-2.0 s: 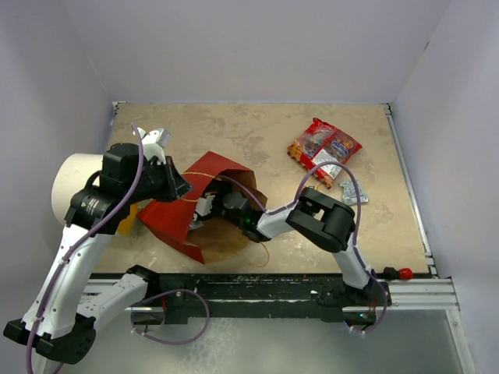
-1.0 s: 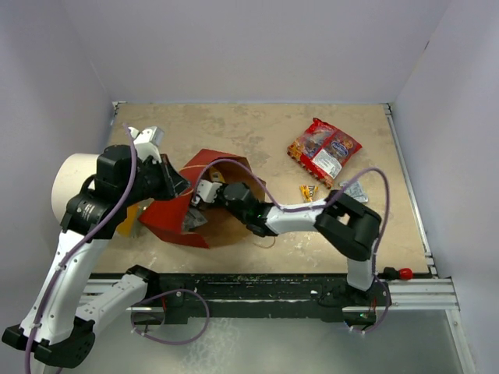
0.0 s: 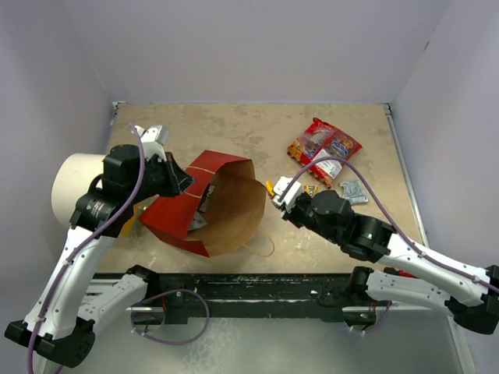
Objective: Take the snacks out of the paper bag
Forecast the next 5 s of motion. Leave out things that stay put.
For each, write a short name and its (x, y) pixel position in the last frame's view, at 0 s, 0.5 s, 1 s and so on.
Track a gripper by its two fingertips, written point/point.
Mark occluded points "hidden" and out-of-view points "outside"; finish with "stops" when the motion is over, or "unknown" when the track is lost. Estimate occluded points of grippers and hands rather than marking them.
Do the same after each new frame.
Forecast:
red paper bag: (205, 206) (205, 206) (205, 206) (205, 206) (206, 207) (205, 211) (203, 216) (202, 217) (201, 215) stops
larger yellow M&M's pack: (272, 192) (305, 192) (337, 192) (338, 201) (338, 212) stops
robot's left gripper: (195, 179)/(195, 179) (193, 179)/(193, 179) (194, 181)/(194, 181) (196, 182)/(196, 182) (198, 182)/(198, 182) (210, 194)/(210, 194) (200, 206)/(200, 206) (199, 197)/(199, 197) (195, 198)/(195, 198) stops
robot's right gripper: (278, 200)/(278, 199) (323, 172)/(324, 172) (338, 187)/(339, 187) (338, 196)/(345, 203) (330, 173)/(353, 181) (282, 184)/(301, 168) (253, 232)/(254, 202) (214, 236)/(207, 214) (197, 219)/(191, 198) (200, 212)/(196, 196) (203, 210)/(203, 208)

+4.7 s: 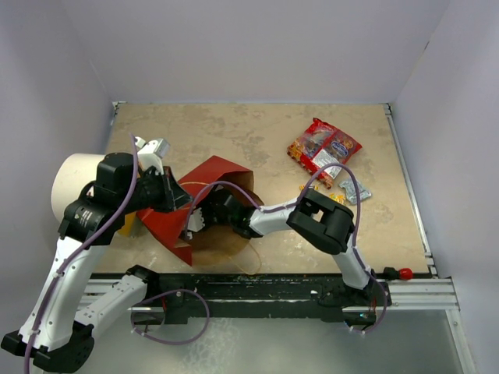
brown snack bar: hidden hidden (208, 198) (212, 189) (217, 185) (215, 193) (230, 207) hidden hidden hidden (319, 210)
robot's left gripper: (193, 198)/(193, 198) (193, 194)/(193, 194) (194, 190)/(194, 190) (194, 189)/(194, 189) (195, 189)/(195, 189) (196, 187)/(196, 187) (198, 181)/(198, 181) (199, 181)/(199, 181) (197, 182)/(197, 182) (195, 185)/(195, 185) (196, 189)/(196, 189)
robot's right gripper: (199, 210)/(197, 199) (206, 210)/(205, 210) (212, 218)/(211, 207) (199, 208)/(206, 190) (211, 194)/(213, 190) (213, 198)/(214, 196) (225, 218)/(225, 214) (270, 224)/(271, 220) (322, 187)/(325, 187) (320, 195)/(323, 196) (310, 183)/(328, 193)

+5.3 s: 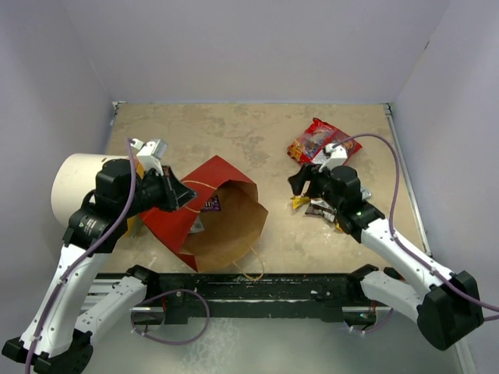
purple M&M's pack: (204, 204) (204, 204) hidden hidden hidden hidden hidden hidden (207, 206) (212, 219) (242, 209)
robot's left gripper: (198, 192)/(198, 192) (199, 191)/(199, 191) (199, 189)/(199, 189) (194, 190)/(194, 190) (191, 193)/(191, 193) (191, 194)/(191, 194) (191, 195)/(191, 195) (190, 195)/(190, 195) (189, 192)/(189, 192) (186, 187)/(186, 187) (187, 187)/(187, 187)
robot's right gripper: (288, 179)/(307, 177) (232, 243)/(233, 218) (201, 224)/(202, 203) (195, 209)/(196, 193) (195, 210)/(196, 193) (199, 222)/(197, 202) (199, 232)/(196, 212) (191, 216)/(191, 207) (198, 215)/(198, 215) (208, 224)/(208, 224) (241, 213)/(241, 213)

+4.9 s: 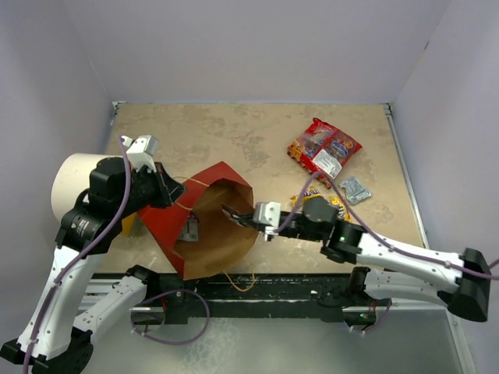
red paper bag: (200, 222) (202, 221) (202, 221) (205, 214) (207, 211) (208, 217) (206, 221) (202, 224) (199, 227) stops
purple M&M's pack: (234, 216) (292, 165) (319, 190) (322, 200) (317, 211) (314, 219) stops
robot's left gripper: (187, 187)/(187, 187) (185, 190)/(185, 190) (185, 190)/(185, 190) (202, 181)/(202, 181) (219, 186)/(219, 186) (213, 205)/(213, 205) (192, 208)/(192, 208) (187, 205)/(187, 205) (185, 195)/(185, 195) stops
robot's right gripper: (234, 217)/(234, 217) (290, 162)/(290, 162) (324, 171)/(324, 171) (331, 184)/(331, 184) (318, 180)/(325, 181) (315, 167)/(331, 168) (281, 178)/(295, 167) (247, 238)/(247, 219) (204, 260)/(200, 245) (188, 256)/(185, 240) (180, 243)/(180, 228)

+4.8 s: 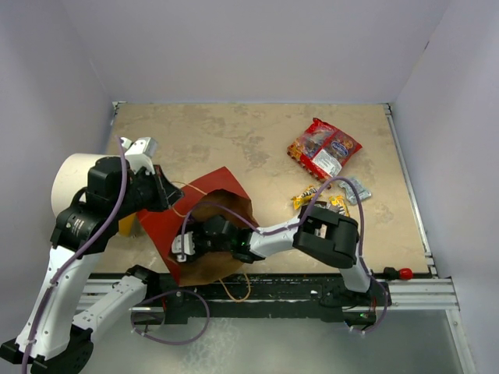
silver foil packet: hidden hidden hidden hidden (204, 224) (221, 212) (251, 184) hidden hidden (361, 207) (367, 215)
robot's right gripper: (180, 249)/(178, 232) (179, 240)/(180, 226) (178, 229)/(178, 228) (193, 230)/(193, 230) (210, 227)/(210, 227) (221, 218)/(221, 218) (259, 185)/(259, 185) (300, 149)/(300, 149) (344, 179)/(344, 179) (376, 201)/(376, 201) (358, 183)/(381, 196)

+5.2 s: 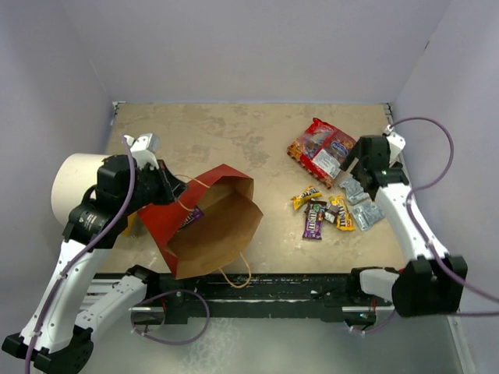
red paper bag: (200, 222) (203, 217) (217, 189) (228, 167) (229, 183) (226, 205) (227, 203) (228, 201) (228, 203) (224, 203) (220, 201)
second purple M&M's pack: (187, 219) (186, 218) hidden hidden hidden hidden (222, 188) (220, 187) (219, 189) hidden hidden
robot's left gripper: (188, 185)/(188, 185) (201, 165)/(201, 165) (218, 133)/(218, 133) (246, 120)/(246, 120) (229, 165)/(229, 165) (227, 175)/(227, 175) (227, 172)/(227, 172) (230, 165)/(230, 165) stops
robot's right gripper: (349, 166)/(373, 181) (284, 173)/(307, 176) (263, 184)/(286, 185) (241, 198)/(264, 195) (270, 217)/(294, 209) (267, 218)/(276, 193) (221, 236)/(220, 207) (218, 222)/(219, 203) (222, 213)/(224, 196) (217, 205)/(218, 186) (206, 202)/(206, 185)

